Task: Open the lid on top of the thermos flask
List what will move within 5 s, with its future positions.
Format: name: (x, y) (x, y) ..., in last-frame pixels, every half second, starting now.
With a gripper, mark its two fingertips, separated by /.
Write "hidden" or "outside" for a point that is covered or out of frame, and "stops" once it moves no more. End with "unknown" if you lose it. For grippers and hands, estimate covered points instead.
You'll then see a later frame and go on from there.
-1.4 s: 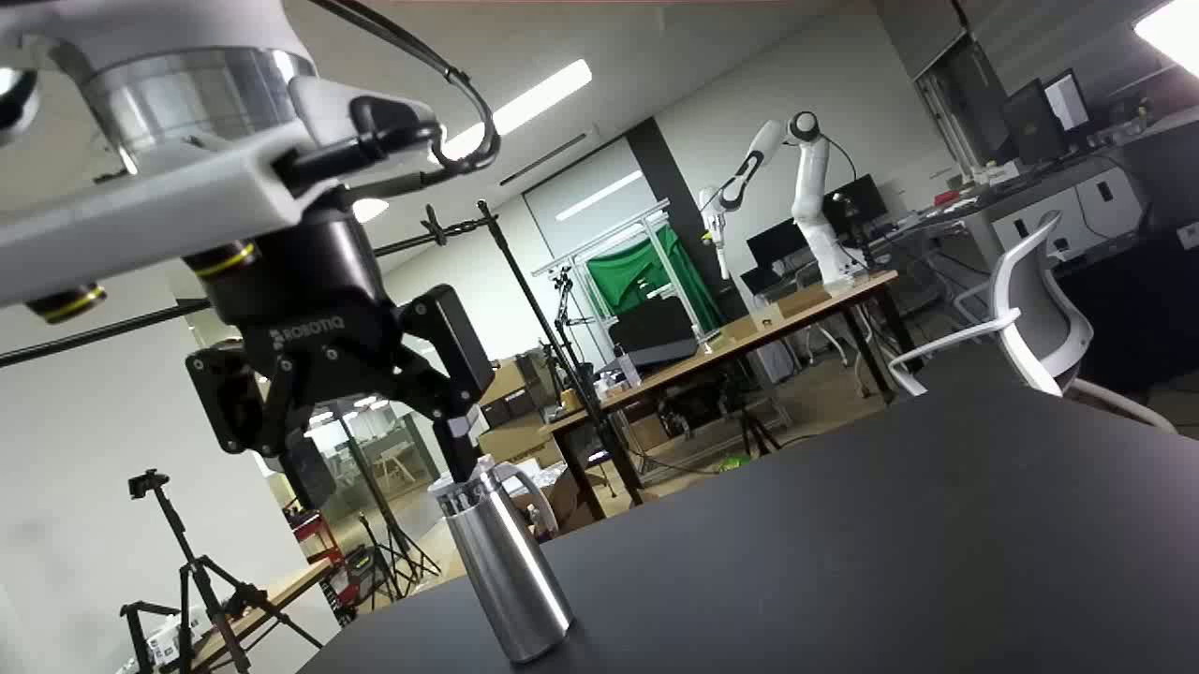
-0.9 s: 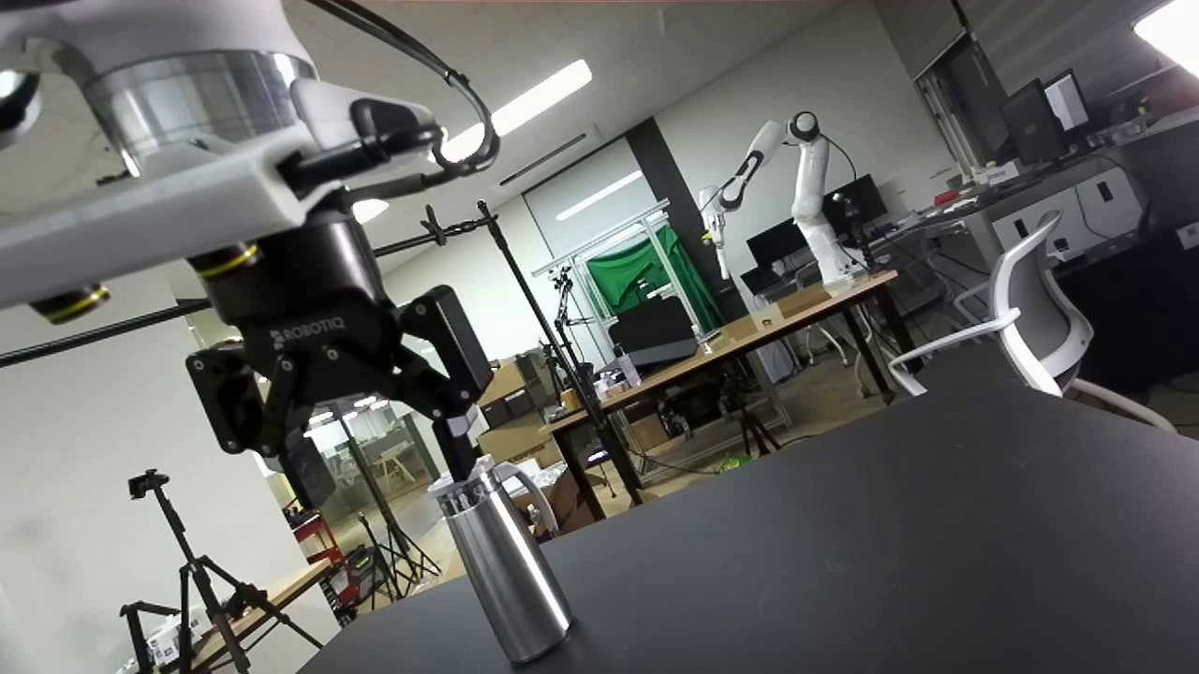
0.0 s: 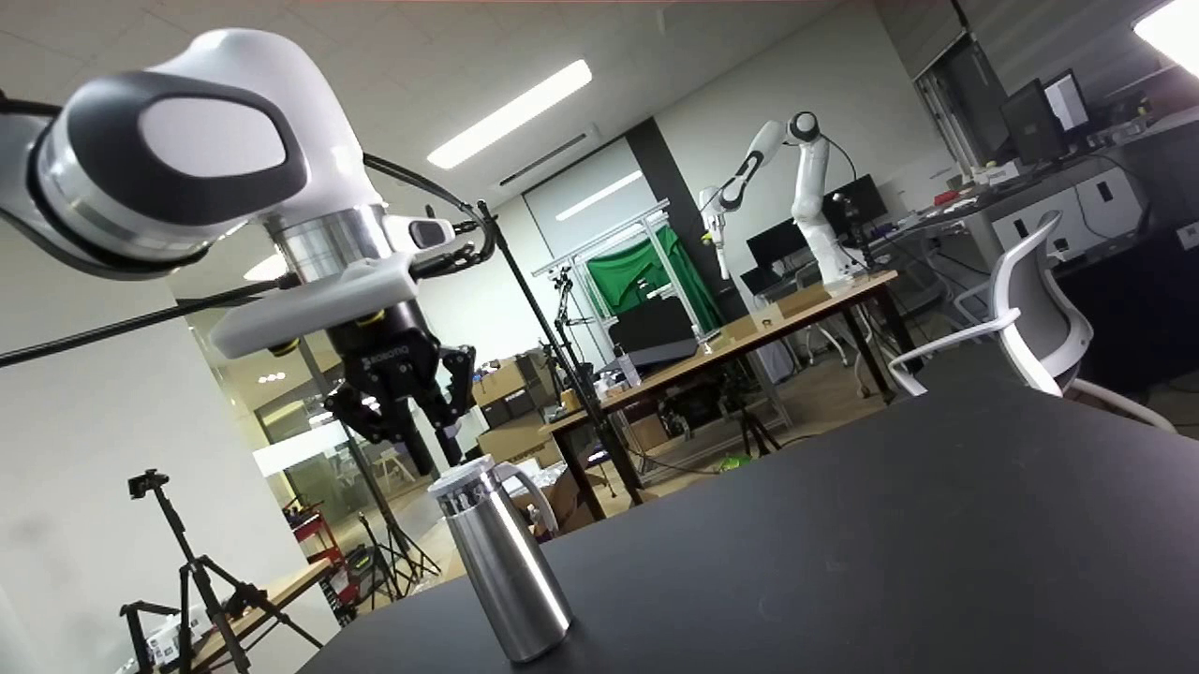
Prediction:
black two-finger gripper: (429, 474)/(455, 461) (427, 466)/(446, 457) (426, 458)/(436, 454) (436, 449)/(444, 447) (457, 444)/(464, 442) (447, 454)/(455, 452) (436, 461)/(444, 459) (442, 470)/(450, 467) stops

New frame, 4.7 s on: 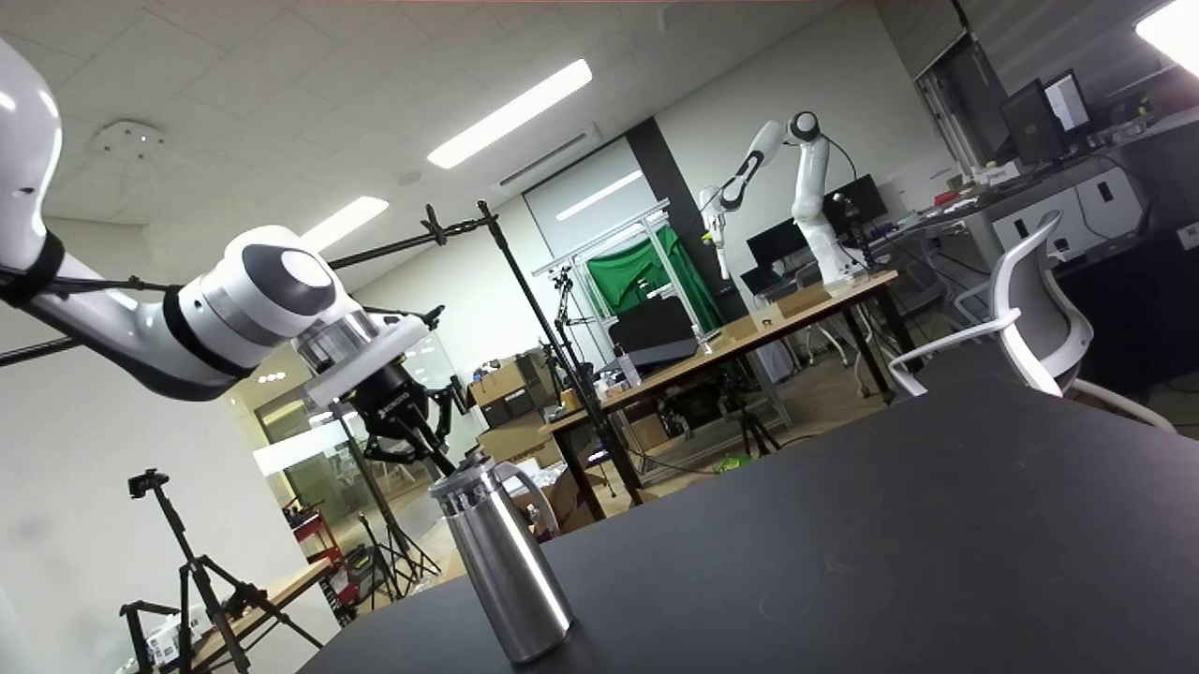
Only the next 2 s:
black two-finger gripper: (446, 476)/(453, 470) (438, 473)/(446, 468) (397, 455)/(412, 449) (360, 439)/(402, 426) (352, 444)/(412, 427)

